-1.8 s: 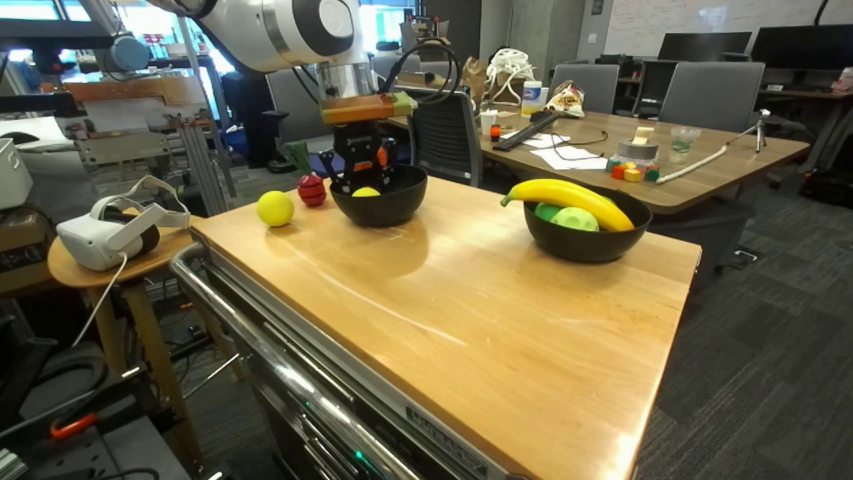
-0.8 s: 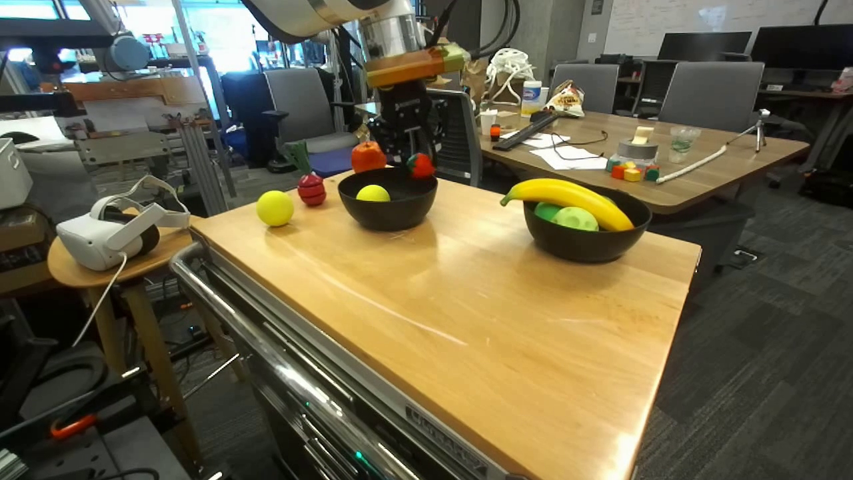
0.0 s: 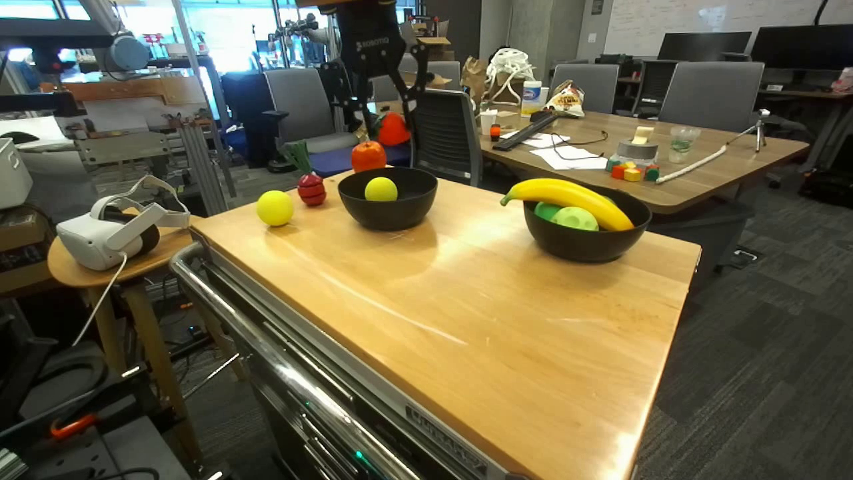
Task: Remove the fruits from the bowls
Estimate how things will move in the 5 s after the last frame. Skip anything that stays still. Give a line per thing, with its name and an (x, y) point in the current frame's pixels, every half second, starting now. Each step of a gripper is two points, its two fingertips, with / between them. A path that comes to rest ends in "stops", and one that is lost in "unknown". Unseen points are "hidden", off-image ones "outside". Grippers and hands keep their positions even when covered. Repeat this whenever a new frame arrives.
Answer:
red strawberry: (392, 129) (325, 175) (310, 211) (307, 244) stops
gripper: (409, 131)/(376, 138) (339, 178)/(303, 181) (314, 229)/(279, 234) (324, 247)/(290, 254) (342, 184)/(285, 199) (365, 101)/(316, 123) (369, 109)/(320, 131) (395, 139)/(347, 158) (404, 176)/(368, 184) (402, 184)/(366, 190) (410, 180)/(365, 188)

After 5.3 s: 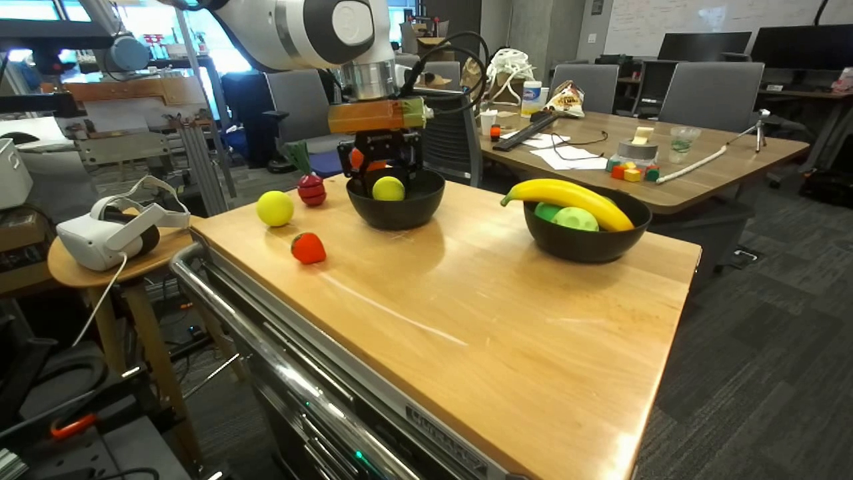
yellow lemon: (388, 192) (375, 160) (362, 129) (332, 119) (285, 169) (275, 213) (278, 224) (282, 230) stops
gripper: (408, 192)/(369, 197) (404, 199)/(380, 202) (402, 155)/(376, 159) (349, 110)/(319, 117) (299, 189)/(269, 193) (292, 218)/(263, 223) (292, 236)/(265, 240) (307, 225)/(263, 232) (330, 106)/(270, 131) (349, 38)/(285, 77) (405, 42)/(345, 79)

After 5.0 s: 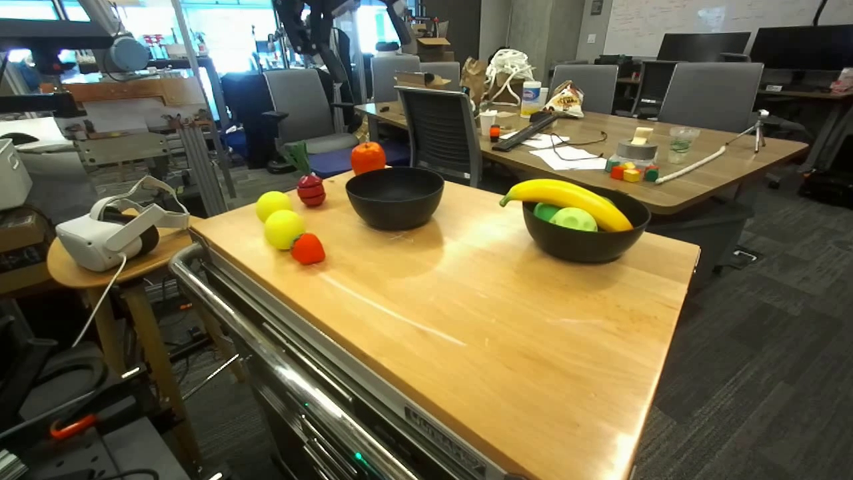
yellow banana: (572, 200) (572, 200) (572, 200) (572, 200) (572, 200) (572, 200) (572, 200) (570, 199) (570, 198) (585, 183) (569, 171)
bright green round fruit: (554, 216) (554, 216) (554, 216) (554, 216) (554, 216) (554, 216) (554, 216) (554, 216) (554, 218) (572, 220) (576, 221)
black bowl: (586, 223) (586, 223) (586, 223) (586, 223) (586, 223) (586, 223) (586, 223) (586, 223) (586, 224) (603, 231) (605, 232)
gripper: (405, 42)/(345, 79) (395, 58)/(338, 89) (436, 144)/(386, 148) (470, 166)/(432, 154) (483, 162)/(448, 148) (520, 170)/(495, 149) (538, 195)/(517, 170) (539, 209)/(528, 194) (531, 210)/(522, 199) (561, 163)/(545, 161) (541, 142)/(524, 148)

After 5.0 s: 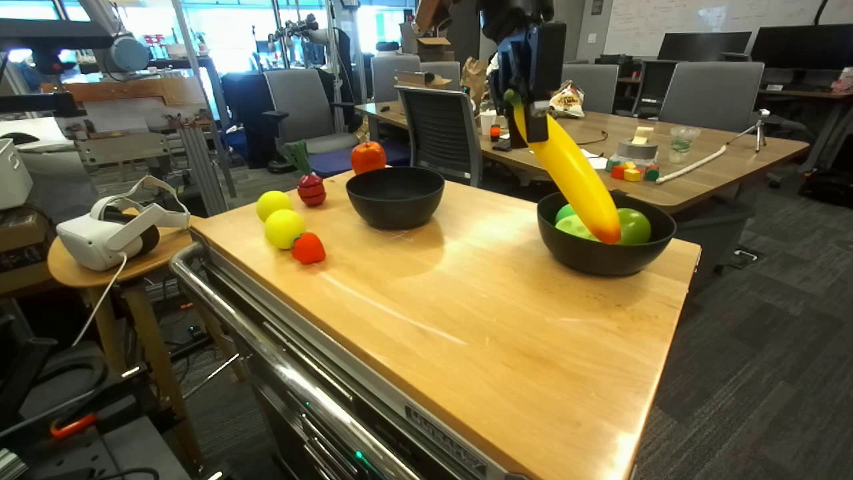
yellow banana: (569, 171) (527, 223) (525, 287) (541, 301) (552, 329) (554, 335) stops
pale green bumpy fruit: (580, 236) (580, 236) (580, 236) (580, 236) (580, 236) (580, 236) (580, 236) (580, 236) (581, 238) (573, 238) (562, 237)
black bowl: (605, 232) (605, 232) (605, 232) (605, 232) (605, 232) (605, 232) (605, 232) (605, 232) (605, 232) (597, 233) (587, 233)
gripper: (541, 142)/(524, 148) (502, 186)/(488, 191) (492, 265)/(482, 263) (495, 263)/(483, 257) (514, 185)/(492, 173) (530, 150)/(507, 136) (555, 184)/(520, 174) (612, 208)/(566, 197) (624, 234)/(584, 223) (603, 233)/(584, 227) (588, 234)/(575, 229)

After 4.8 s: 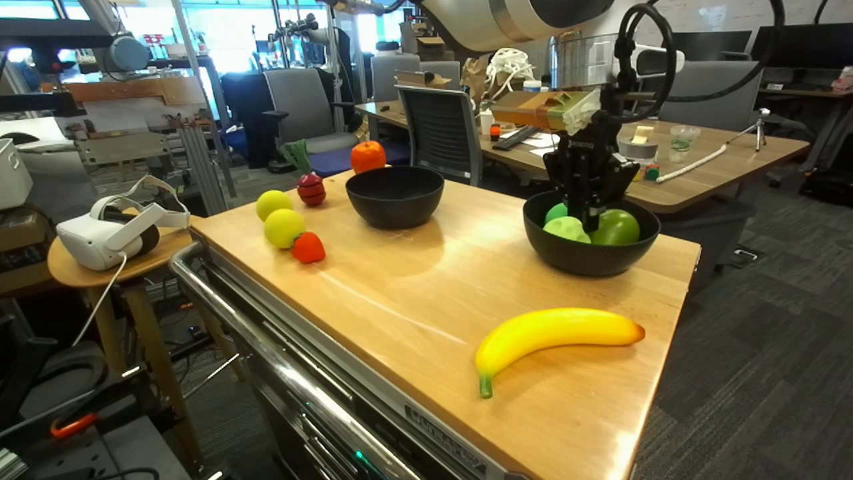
pale green bumpy fruit: (566, 237) (555, 236) (542, 231) (541, 232) (536, 186) (490, 147) (424, 203) (404, 242) (399, 250) stops
dark green avocado: (614, 231) (607, 232) (594, 229) stops
black bowl: (590, 233) (582, 232) (569, 228) stops
gripper: (591, 234)/(578, 229) (592, 233)/(562, 222) (581, 237)/(538, 212) (558, 249)/(534, 229) (564, 217)/(547, 207) (501, 142)/(489, 139) (425, 217)/(419, 212) (435, 230)/(417, 214) (508, 141)/(469, 131) (549, 204)/(520, 178) (575, 212)/(549, 184)

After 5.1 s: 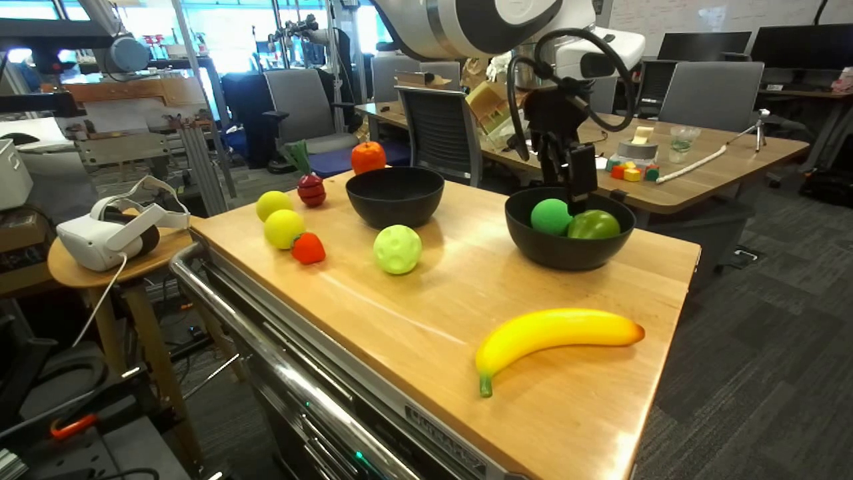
bright green round fruit: (552, 217) (547, 219) (542, 227) (543, 228) (546, 221) (546, 221) (546, 222) (547, 220) (529, 186) (470, 168) (467, 221)
gripper: (577, 214)/(551, 186) (569, 240)/(548, 210) (563, 266)/(548, 232) (571, 245)/(561, 223) (574, 186)/(573, 183) (561, 211)/(550, 192) (556, 240)/(538, 207) (549, 244)/(538, 224) (550, 188)/(531, 176) (465, 187)/(449, 176) (459, 275)/(447, 254)

